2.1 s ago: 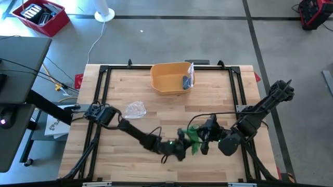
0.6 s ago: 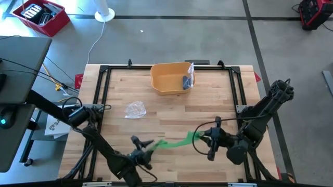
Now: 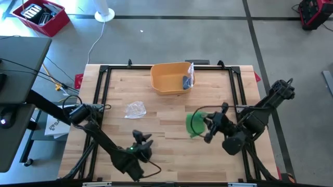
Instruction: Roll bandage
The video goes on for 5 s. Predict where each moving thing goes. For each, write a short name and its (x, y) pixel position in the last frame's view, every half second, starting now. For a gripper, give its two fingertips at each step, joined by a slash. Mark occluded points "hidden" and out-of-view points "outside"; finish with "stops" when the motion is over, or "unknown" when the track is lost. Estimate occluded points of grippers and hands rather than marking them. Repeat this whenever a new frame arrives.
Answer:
green cloth bandage: (196, 124) (198, 110) (196, 110) (193, 119) (193, 122) (193, 123) (193, 123) (193, 123) (193, 123) stops
robot's left gripper: (152, 135)/(153, 140) (157, 126)/(158, 133) (154, 133)/(154, 140) (163, 149)/(163, 156) (169, 151)/(169, 158) (181, 144)/(179, 151) (193, 139)/(192, 146) (192, 136)/(191, 143) (192, 137)/(191, 144) (192, 139)/(190, 145) (191, 141)/(190, 144)
robot's right gripper: (198, 115)/(198, 114) (201, 102)/(202, 101) (201, 113)/(201, 112) (197, 139)/(199, 134) (204, 155)/(206, 148) (208, 146)/(210, 141) (204, 146)/(205, 139) (199, 143)/(199, 135) (200, 141)/(200, 139) (201, 147)/(201, 142) (196, 149)/(196, 141)

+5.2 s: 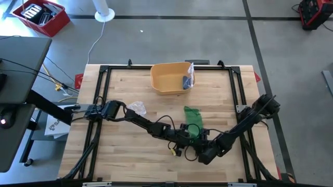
green cloth bandage: (194, 126) (194, 126) (196, 129) (197, 133) (195, 138) (193, 138) stops
robot's left gripper: (190, 142)/(190, 145) (186, 140)/(185, 143) (177, 145)/(175, 149) (184, 152)/(183, 157) (189, 158)/(188, 162) (190, 151)/(190, 156) (190, 148)/(190, 153) (188, 148)/(188, 153) (191, 147)/(191, 152) (190, 144)/(190, 149) (191, 146)/(191, 149)
robot's right gripper: (194, 149)/(195, 141) (195, 146)/(196, 144) (196, 150)/(197, 143) (200, 152)/(200, 151) (197, 154)/(197, 152) (195, 153)/(195, 150) (196, 153)/(196, 151) (196, 151)/(196, 148) stops

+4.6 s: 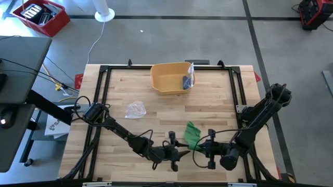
green cloth bandage: (193, 137) (192, 136) (186, 138) (180, 141) (176, 145) (175, 147) (174, 149) (175, 149) (176, 149) (178, 152) (179, 150)
robot's left gripper: (190, 145)/(190, 150) (191, 148)/(191, 150) (180, 145)/(180, 145) (162, 149)/(162, 149) (165, 145)/(164, 146) (166, 148)/(166, 148) (165, 152)/(163, 156) (168, 149)/(169, 154) (169, 152)/(169, 153) (173, 154)/(173, 154) (174, 149)/(172, 156)
robot's right gripper: (195, 150)/(195, 147) (194, 150)/(194, 147) (206, 150)/(206, 144) (188, 159)/(189, 154) (183, 159)/(183, 151) (181, 154)/(182, 145) (178, 149)/(178, 149) (179, 150)/(179, 149) (181, 157)/(180, 151) (185, 157)/(184, 153) (185, 149)/(185, 149)

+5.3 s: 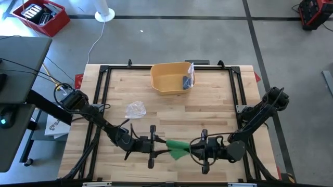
green cloth bandage: (178, 149) (180, 152) (181, 149) (180, 149) (180, 149) (180, 149) (180, 156) stops
robot's left gripper: (173, 143)/(172, 150) (173, 151)/(173, 151) (175, 148)/(174, 153) (174, 143)/(174, 147) (175, 150)/(175, 150) (174, 148)/(173, 155) (174, 156)/(174, 156) (175, 153)/(173, 158) (175, 154)/(174, 155) (177, 153)/(176, 155) (173, 151)/(173, 155)
robot's right gripper: (184, 147)/(184, 147) (184, 156)/(184, 150) (185, 146)/(185, 146) (185, 149)/(185, 148) (186, 155)/(186, 151) (185, 149)/(185, 149) (186, 160)/(185, 155) (185, 152)/(185, 151) (187, 159)/(187, 155) (188, 150)/(188, 150) (188, 160)/(188, 159)

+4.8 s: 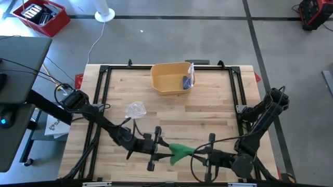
green cloth bandage: (180, 152) (180, 160) (178, 156) (176, 152) (175, 147) (175, 151) (173, 151) (171, 149) (170, 150) (170, 152) (178, 157)
robot's left gripper: (176, 148)/(175, 154) (174, 158)/(174, 159) (171, 155)/(171, 157) (170, 155)/(170, 156) (167, 147)/(167, 147) (167, 151)/(167, 151) (167, 152)/(167, 152) (161, 149)/(161, 150) (157, 150)/(157, 151) (159, 151)/(159, 152) (164, 153)/(164, 154)
robot's right gripper: (188, 153)/(188, 153) (188, 165)/(188, 159) (186, 155)/(186, 154) (185, 155)/(185, 154) (191, 159)/(192, 152) (181, 160)/(180, 153) (170, 153)/(170, 153) (172, 154)/(172, 154) (173, 142)/(173, 142) (175, 155)/(175, 153) (193, 160)/(193, 153)

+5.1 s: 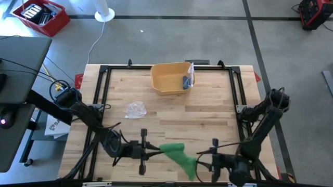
green cloth bandage: (180, 158) (173, 145) (172, 149) (170, 152) (170, 149) (170, 147) (170, 148) (170, 151) (171, 153) (173, 153) (175, 153)
robot's left gripper: (164, 152)/(164, 152) (162, 148)/(162, 148) (161, 152)/(161, 152) (162, 150)/(162, 151) (163, 146)/(162, 153) (166, 144)/(166, 145) (166, 146)/(166, 147) (167, 148)/(166, 155) (167, 152)/(166, 153) (168, 149)/(167, 155) (168, 152)/(168, 153)
robot's right gripper: (195, 161)/(196, 154) (193, 157)/(194, 150) (182, 157)/(183, 149) (177, 156)/(177, 150) (177, 147)/(177, 146) (176, 148)/(176, 146) (176, 147)/(176, 146) (178, 150)/(178, 150) (180, 160)/(179, 153) (180, 148)/(180, 148) (183, 158)/(182, 154)

